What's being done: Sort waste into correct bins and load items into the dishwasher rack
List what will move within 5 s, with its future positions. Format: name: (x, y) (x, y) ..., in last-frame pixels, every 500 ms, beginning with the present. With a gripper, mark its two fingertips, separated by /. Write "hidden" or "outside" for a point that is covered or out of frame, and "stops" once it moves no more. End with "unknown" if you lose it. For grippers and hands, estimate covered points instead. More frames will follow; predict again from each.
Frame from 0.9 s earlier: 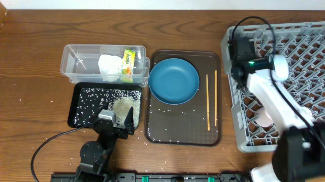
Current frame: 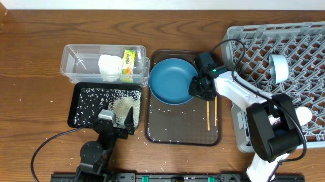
blue plate: (174, 81) (223, 74) (272, 67) (310, 61) (307, 59) (304, 58) stops
wooden chopstick: (208, 102) (208, 102) (208, 102) (208, 102) (208, 102) (208, 102) (208, 102) (208, 102) (209, 102) (224, 77) (248, 59)
right gripper: (191, 88)/(197, 91) (233, 75)/(238, 77) (275, 61)/(280, 62) (308, 50)/(314, 51) (310, 44)/(319, 50) (293, 39)/(303, 47) (260, 54)/(269, 61) (225, 83)/(234, 86) (208, 101)/(211, 101) (223, 88)/(226, 88) (237, 83)/(242, 83)

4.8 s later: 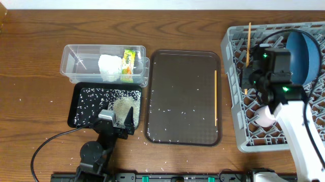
wooden chopstick: (216, 98) (216, 98) (216, 98) (213, 97) (217, 69) hidden hidden hidden hidden hidden hidden
right gripper: (245, 78)/(248, 78) (226, 89)/(233, 89) (211, 99)/(221, 98) (210, 98)/(215, 98) (218, 81)/(221, 81) (233, 76)/(240, 76) (228, 79)/(235, 91) (225, 95)/(241, 95) (223, 110)/(249, 98) (219, 116)/(248, 99) (216, 114)/(244, 100)

